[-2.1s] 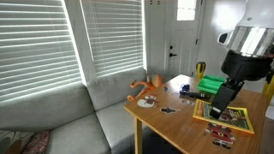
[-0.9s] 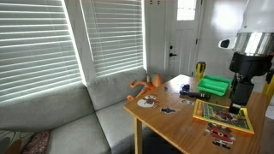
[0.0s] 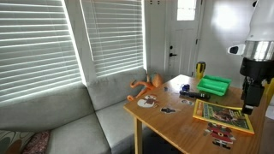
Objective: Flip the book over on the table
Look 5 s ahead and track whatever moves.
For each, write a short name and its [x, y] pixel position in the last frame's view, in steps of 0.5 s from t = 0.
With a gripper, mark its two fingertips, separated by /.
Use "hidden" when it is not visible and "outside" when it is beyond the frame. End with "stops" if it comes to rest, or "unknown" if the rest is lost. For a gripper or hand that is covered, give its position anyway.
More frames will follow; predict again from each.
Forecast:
yellow and orange book: [222, 115] [222, 115] [222, 115] [222, 115] [222, 115] [222, 115] [224, 116] [232, 118] [240, 120] stops
gripper: [245, 100]/[246, 113] [238, 97]/[238, 109] [239, 99]/[237, 110] [238, 105]/[235, 116] [229, 109]/[227, 114] [223, 115]/[223, 115] [224, 115]/[224, 115] [233, 118]/[233, 119] [240, 120]/[240, 120] [241, 117]/[240, 120] [256, 110]/[258, 123]

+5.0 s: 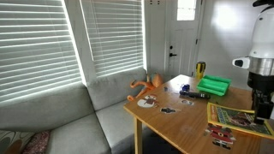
yellow and orange book: [240, 120] [240, 120] [240, 120] [240, 120] [240, 120] [240, 120] [240, 119] [240, 117] [238, 116] [235, 112] [231, 104]
gripper: [256, 110]/[258, 123] [265, 111]/[272, 131] [266, 113]/outside [262, 115]/outside [258, 114]/outside [255, 116]/[272, 141] [254, 120]/[266, 139] [260, 123]/[265, 130] [261, 123]/[264, 127] [261, 116]/[263, 119] [255, 104]/[257, 107]

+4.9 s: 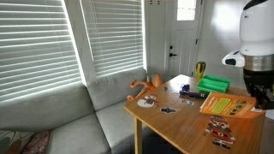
yellow and orange book: [232, 106] [223, 96] [215, 91] [221, 102] [225, 109] [225, 112] [224, 110] [226, 109] [233, 111] [234, 110] [230, 111]
gripper: [257, 106]/[259, 108] [243, 99]/[245, 101] [234, 99]/[236, 100] [242, 110]/[244, 110] [246, 116]/[248, 116] [247, 119]/[248, 120] [244, 116]/[246, 116] [248, 115]/[249, 115] [253, 114]/[254, 115] [253, 112]/[254, 113] [243, 103]/[244, 109]

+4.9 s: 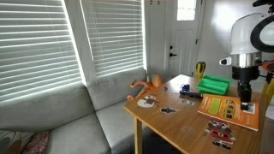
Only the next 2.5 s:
gripper: [243, 104]/[245, 109] [243, 99]/[244, 108] [241, 91]/[243, 100] [245, 80]/[245, 88] [249, 74]/[249, 83] [249, 73]/[250, 82]

